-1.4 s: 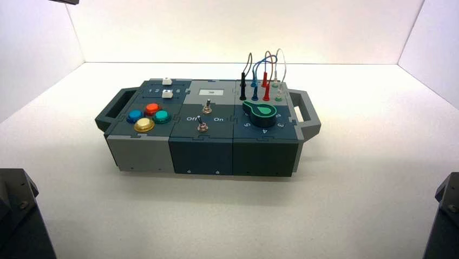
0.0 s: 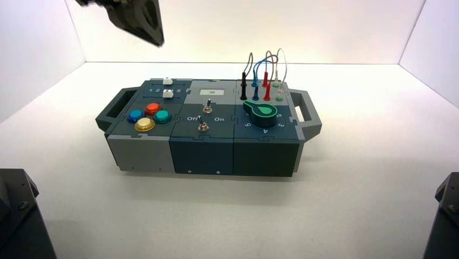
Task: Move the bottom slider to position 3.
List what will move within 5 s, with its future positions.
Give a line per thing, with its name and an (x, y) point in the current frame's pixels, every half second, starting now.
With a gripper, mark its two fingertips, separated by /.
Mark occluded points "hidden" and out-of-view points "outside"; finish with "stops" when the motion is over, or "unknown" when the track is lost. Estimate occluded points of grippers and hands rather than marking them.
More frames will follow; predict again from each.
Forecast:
robot's left gripper: (158, 45)/(158, 45) (163, 73)/(163, 73) (173, 84)/(173, 84) (176, 92)/(176, 92) (178, 91)/(178, 91) (175, 91)/(175, 91) (173, 90)/(173, 90) (170, 92)/(170, 92) stops

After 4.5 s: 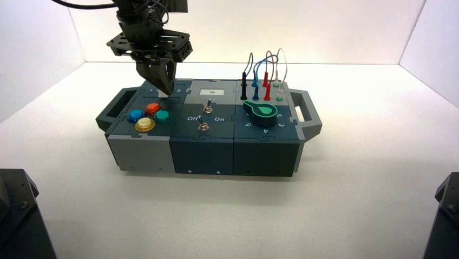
robot's left gripper: (170, 93)/(170, 93) (170, 94)/(170, 94) (169, 95)/(169, 95) (168, 95)/(168, 95) (168, 95)/(168, 95) (168, 95)/(168, 95) (168, 95)/(168, 95) (168, 95)/(168, 95) (169, 96)/(169, 96) (182, 92)/(182, 92) (185, 40)/(185, 40)

